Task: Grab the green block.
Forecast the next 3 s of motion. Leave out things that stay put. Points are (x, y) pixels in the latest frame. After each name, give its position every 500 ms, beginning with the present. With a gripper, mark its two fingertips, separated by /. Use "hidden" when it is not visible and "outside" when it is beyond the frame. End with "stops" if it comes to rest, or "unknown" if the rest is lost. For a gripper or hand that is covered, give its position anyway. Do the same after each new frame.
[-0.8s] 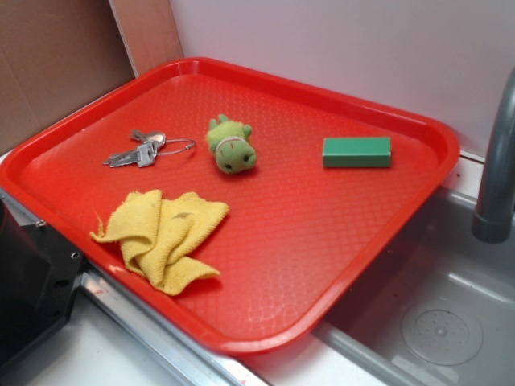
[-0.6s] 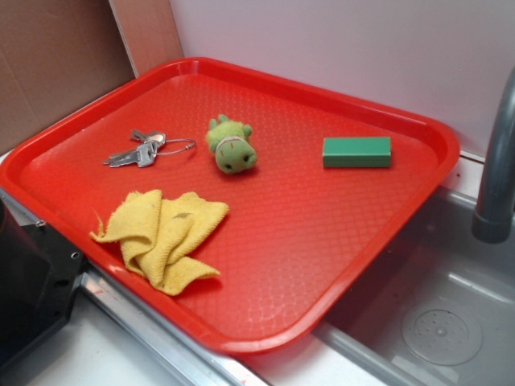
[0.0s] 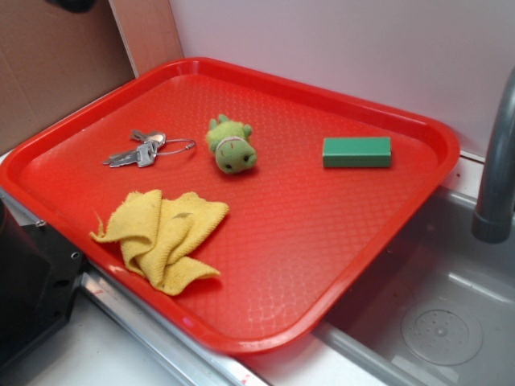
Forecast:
green block: (357, 152) (357, 152) (357, 152) (357, 152) (357, 152) (356, 152) (329, 122)
robot's right gripper: outside/(86, 7) (185, 24)/(207, 44) (279, 70)/(297, 98) (320, 104)/(330, 138) (341, 137)/(347, 172) (353, 146)/(358, 175) (324, 129)/(337, 154)

